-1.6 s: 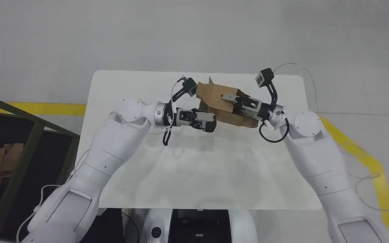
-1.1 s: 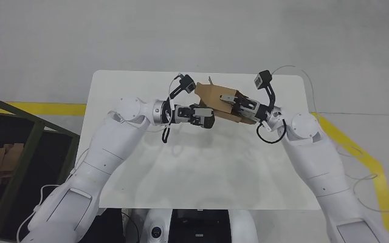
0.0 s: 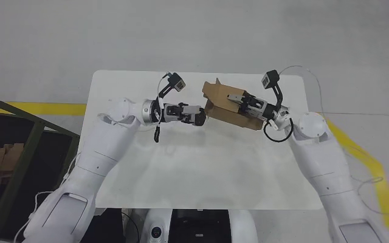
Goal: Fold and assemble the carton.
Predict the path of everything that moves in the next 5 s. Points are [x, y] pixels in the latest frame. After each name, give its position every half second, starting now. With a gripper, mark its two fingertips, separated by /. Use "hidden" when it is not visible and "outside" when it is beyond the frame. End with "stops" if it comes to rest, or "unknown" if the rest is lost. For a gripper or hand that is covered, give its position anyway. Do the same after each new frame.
brown cardboard carton: [231, 106] [232, 106] [232, 107] [234, 108] [236, 108] [239, 108] [239, 108] [239, 108] [237, 109] [235, 111] [234, 111]
robot's left gripper: [205, 118]/[200, 109] [192, 109]/[186, 98] [203, 116]/[198, 106] [195, 99]/[192, 115] [190, 96]/[191, 121] [189, 93]/[193, 122] [193, 94]/[199, 130] [194, 108]/[194, 146] [210, 119]/[206, 158] [217, 119]/[212, 158] [218, 116]/[213, 155]
robot's right gripper: [227, 96]/[227, 96] [230, 103]/[230, 103] [228, 98]/[228, 99] [236, 97]/[236, 97] [239, 96]/[239, 96] [239, 96]/[239, 96] [239, 96]/[239, 96] [239, 96]/[239, 96] [236, 97]/[236, 97] [231, 101]/[231, 101] [229, 103]/[229, 103]

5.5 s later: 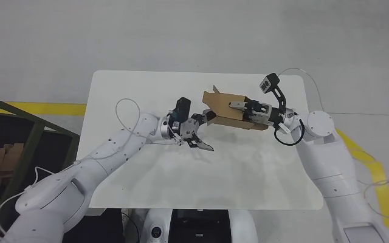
robot's left gripper: [217, 113]/[213, 152] [216, 110]/[212, 148] [217, 111]/[215, 142] [216, 112]/[215, 135] [216, 111]/[216, 131] [215, 110]/[215, 130] [213, 108]/[213, 125] [216, 108]/[216, 124] [215, 104]/[215, 117] [217, 109]/[217, 124] [213, 110]/[212, 123]

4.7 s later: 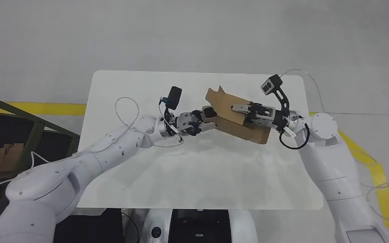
brown cardboard carton: [236, 116] [235, 117] [235, 117] [233, 118] [235, 121] [235, 122] [235, 123] stops
robot's left gripper: [217, 112]/[216, 126] [213, 112]/[212, 122] [213, 112]/[212, 122] [212, 107]/[211, 125] [207, 100]/[205, 132] [202, 115]/[200, 150] [215, 124]/[211, 162] [221, 124]/[216, 163] [221, 119]/[218, 158] [218, 116]/[215, 154] [215, 114]/[212, 151]
robot's right gripper: [231, 107]/[231, 107] [231, 109]/[231, 109] [231, 109]/[231, 109] [230, 114]/[230, 114] [230, 112]/[230, 112] [238, 115]/[238, 115] [232, 119]/[232, 119] [230, 121]/[230, 121] stops

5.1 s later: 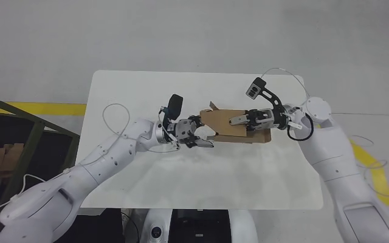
brown cardboard carton: [233, 126] [233, 126] [233, 126] [232, 128] [234, 131] [232, 137] [232, 138] [234, 135] [234, 133] [232, 133] [237, 127]
robot's left gripper: [214, 113]/[212, 148] [215, 116]/[215, 133] [215, 112]/[216, 138] [216, 107]/[220, 136] [198, 97]/[203, 127] [189, 86]/[200, 104] [202, 96]/[214, 111] [207, 101]/[214, 122] [209, 107]/[216, 131] [211, 106]/[217, 130] [202, 104]/[206, 126]
robot's right gripper: [229, 122]/[229, 122] [228, 123]/[228, 123] [227, 123]/[227, 124] [228, 123]/[228, 123] [233, 120]/[233, 120] [225, 138]/[225, 138] [226, 141]/[225, 141] [230, 132]/[230, 132] [229, 130]/[229, 130] [227, 131]/[227, 131] [234, 122]/[234, 122]

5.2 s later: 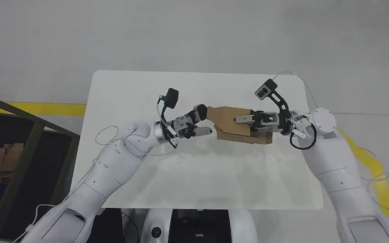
robot's left gripper: [207, 109]/[211, 132] [213, 109]/[220, 129] [198, 102]/[205, 118] [195, 102]/[208, 114] [195, 103]/[212, 112] [196, 103]/[211, 110] [200, 107]/[211, 111] [201, 103]/[210, 107] [204, 105]/[213, 109] [204, 107]/[213, 116] [205, 112]/[215, 121]
robot's right gripper: [234, 120]/[234, 120] [230, 121]/[229, 121] [236, 111]/[236, 111] [232, 112]/[232, 112] [230, 116]/[230, 116] [227, 120]/[227, 120] [225, 119]/[225, 119] [225, 121]/[225, 121] stops

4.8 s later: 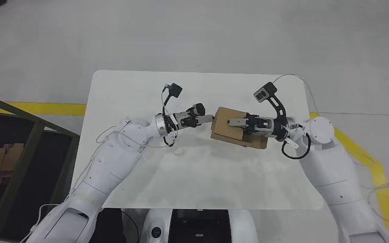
brown cardboard carton: [236, 128] [236, 128] [235, 128] [235, 128] [236, 128] [235, 128] [226, 126] [212, 135] [209, 140] stops
robot's left gripper: [204, 110]/[213, 119] [208, 114]/[217, 124] [211, 114]/[219, 124] [212, 114]/[221, 124] [214, 114]/[222, 124] [199, 103]/[207, 114] [176, 92]/[191, 115] [171, 97]/[188, 124] [167, 100]/[183, 130] [169, 107]/[180, 140] [181, 118]/[191, 151]
robot's right gripper: [227, 122]/[227, 122] [227, 122]/[226, 122] [226, 122]/[226, 122] [227, 122]/[227, 122] [228, 121]/[227, 122] [227, 122]/[226, 122] [213, 120]/[213, 120] [199, 131]/[199, 131] [195, 129]/[201, 139] [211, 123]/[215, 137] [232, 124]/[230, 134]

